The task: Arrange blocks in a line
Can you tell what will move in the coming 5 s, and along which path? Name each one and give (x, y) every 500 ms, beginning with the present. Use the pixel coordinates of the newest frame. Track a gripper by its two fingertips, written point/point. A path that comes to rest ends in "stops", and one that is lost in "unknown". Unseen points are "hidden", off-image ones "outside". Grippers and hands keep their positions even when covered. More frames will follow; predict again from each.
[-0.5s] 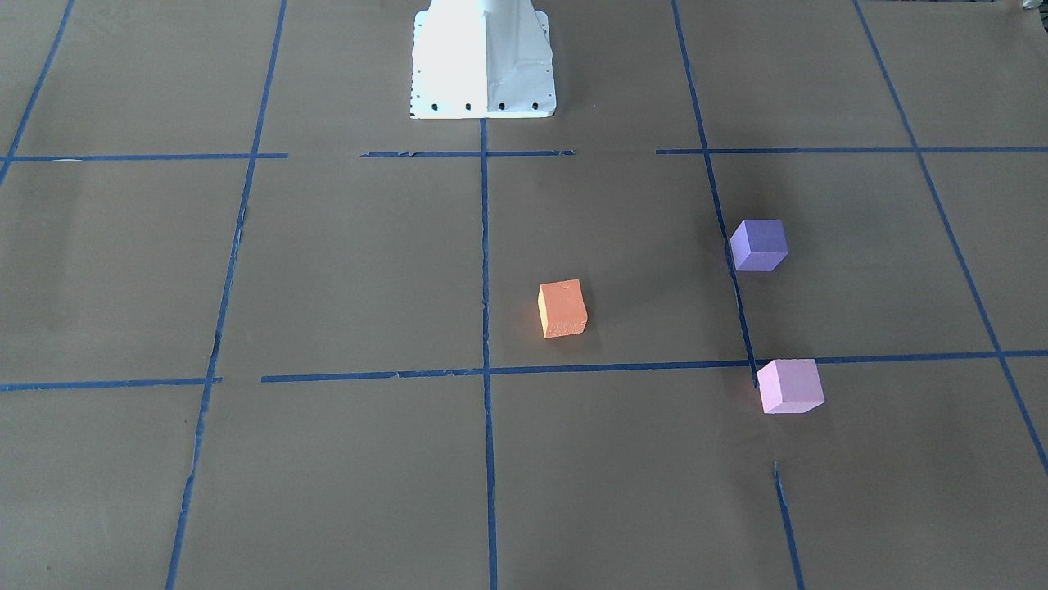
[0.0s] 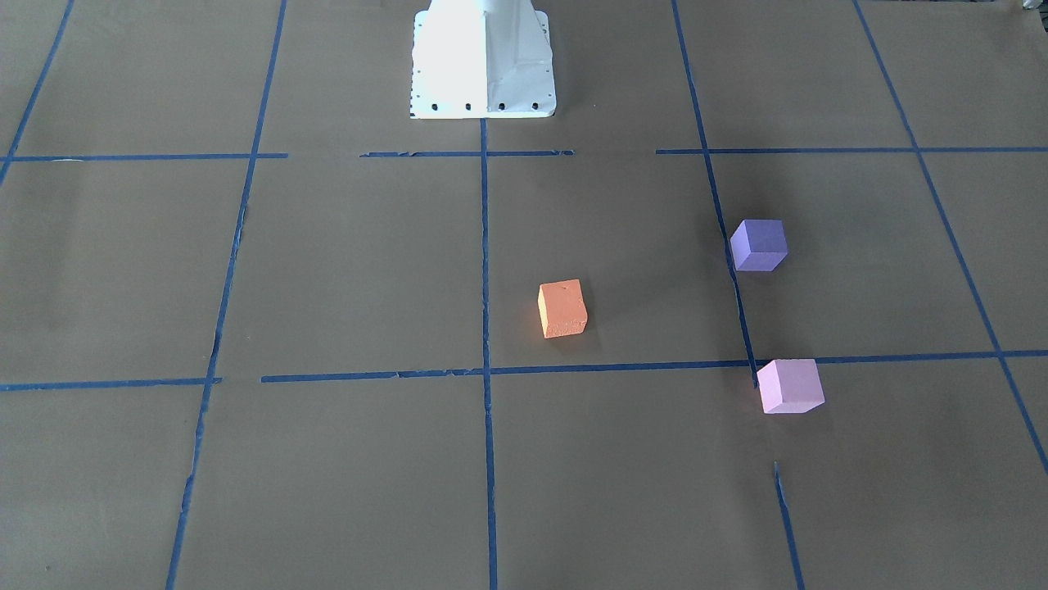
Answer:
orange block: (562, 308) (562, 308) (562, 308) (562, 308) (562, 308) (562, 308) (562, 310) (563, 311) (644, 324) (732, 333) (762, 325)
robot's left gripper: outside outside/(1038, 235) (953, 290)/(888, 274) (751, 291)/(689, 286) (635, 292)/(574, 296) (592, 304)/(535, 314) (589, 308)/(533, 319) (578, 311)/(537, 317) (629, 319)/(597, 322) (762, 340)/(728, 339) (793, 334)/(760, 332)

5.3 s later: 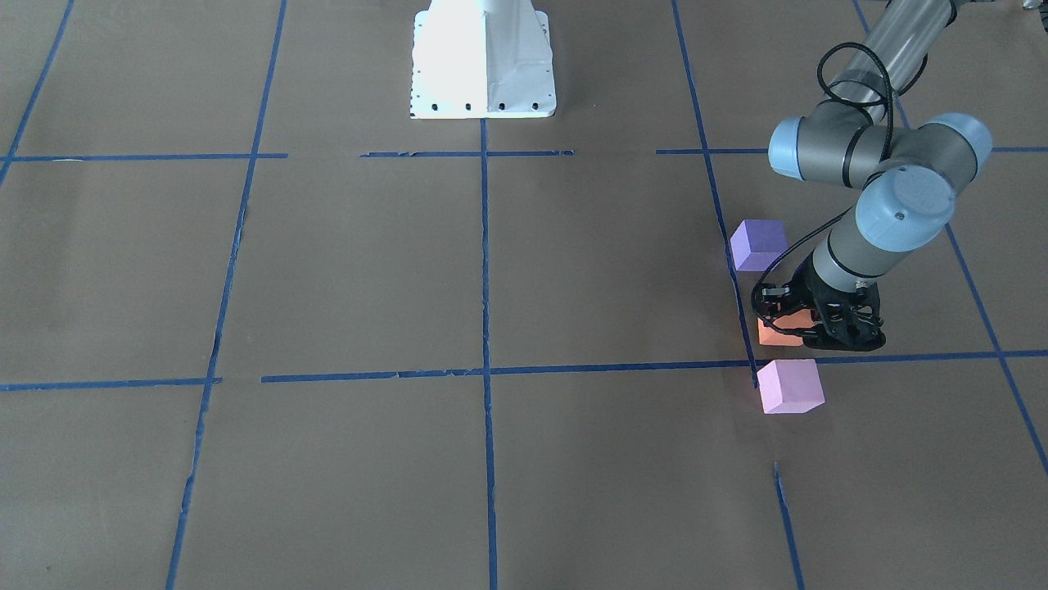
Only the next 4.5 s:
robot's left gripper: (796, 327)/(764, 325) (797, 320)/(747, 316) (833, 322)/(773, 317) (1025, 312)/(952, 298) outside outside stops

